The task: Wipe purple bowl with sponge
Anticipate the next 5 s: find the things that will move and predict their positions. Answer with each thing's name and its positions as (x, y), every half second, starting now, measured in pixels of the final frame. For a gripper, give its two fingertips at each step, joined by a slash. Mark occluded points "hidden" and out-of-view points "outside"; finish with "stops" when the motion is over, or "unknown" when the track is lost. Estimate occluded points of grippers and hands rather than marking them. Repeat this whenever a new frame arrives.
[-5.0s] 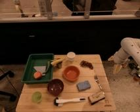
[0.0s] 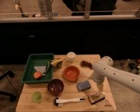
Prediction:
robot's right gripper: (100, 91)/(88, 79) (100, 92)/(88, 79) (98, 92)/(87, 79) (95, 92)/(85, 79) (94, 92)/(85, 79) (94, 92)/(84, 79) (92, 92)/(83, 79) (91, 93)/(83, 79) (91, 92)/(83, 79) (90, 94)/(82, 80) (90, 93)/(82, 80)

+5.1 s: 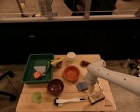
blue sponge: (83, 86) (83, 86) (82, 86) (81, 85) (81, 85) (80, 85) (79, 85) (79, 85) (78, 84) (77, 84) (76, 84)
robot's right gripper: (90, 93)/(82, 80) (88, 94)/(81, 80) (87, 94)/(80, 80) (87, 93)/(81, 80) (87, 93)/(81, 80) (86, 91)/(82, 83) (86, 88)/(84, 83) (85, 87)/(83, 83) (83, 85)/(81, 82) (79, 83)/(79, 82) (76, 83)/(75, 82)

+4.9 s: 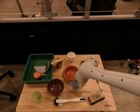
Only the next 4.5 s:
blue sponge: (77, 84) (74, 84) (72, 85) (69, 85) (67, 86) (64, 86) (62, 87) (59, 87) (57, 87) (55, 88)
robot's right gripper: (77, 83)/(76, 82) (73, 83)/(72, 81) (70, 83)/(69, 82) (68, 83)/(67, 81) (66, 83)/(65, 82) (64, 83)/(63, 82) (62, 84)/(61, 82) (60, 84)/(59, 82) (59, 84)/(58, 83) (55, 85)/(54, 84)

